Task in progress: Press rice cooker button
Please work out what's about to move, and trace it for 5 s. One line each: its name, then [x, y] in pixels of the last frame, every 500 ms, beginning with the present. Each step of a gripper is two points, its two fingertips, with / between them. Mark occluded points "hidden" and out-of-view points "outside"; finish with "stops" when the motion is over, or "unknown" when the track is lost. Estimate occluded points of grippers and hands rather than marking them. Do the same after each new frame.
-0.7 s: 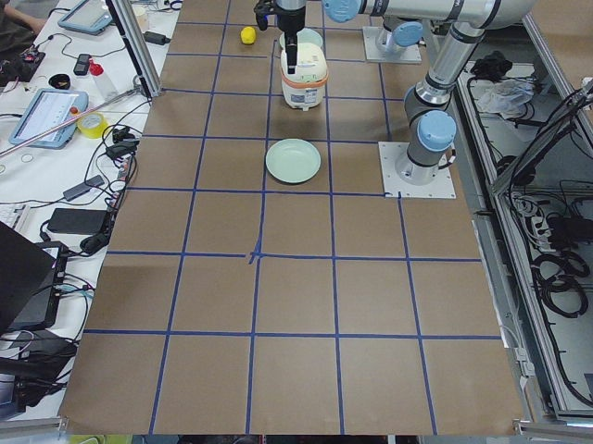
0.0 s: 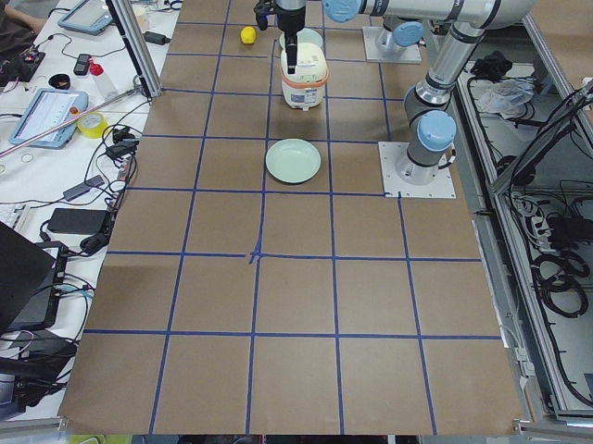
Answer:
white rice cooker lid: [305, 62] [305, 62] [305, 62] [305, 62] [305, 62] [305, 62] [305, 62] [305, 60] [307, 55] [308, 50] [309, 48]
right gripper: outside outside outside outside outside [300, 28]/[300, 26] [301, 39]/[301, 37] [302, 43]/[302, 41] [300, 36]/[300, 34] [299, 29]/[299, 27] [298, 24]/[298, 22]

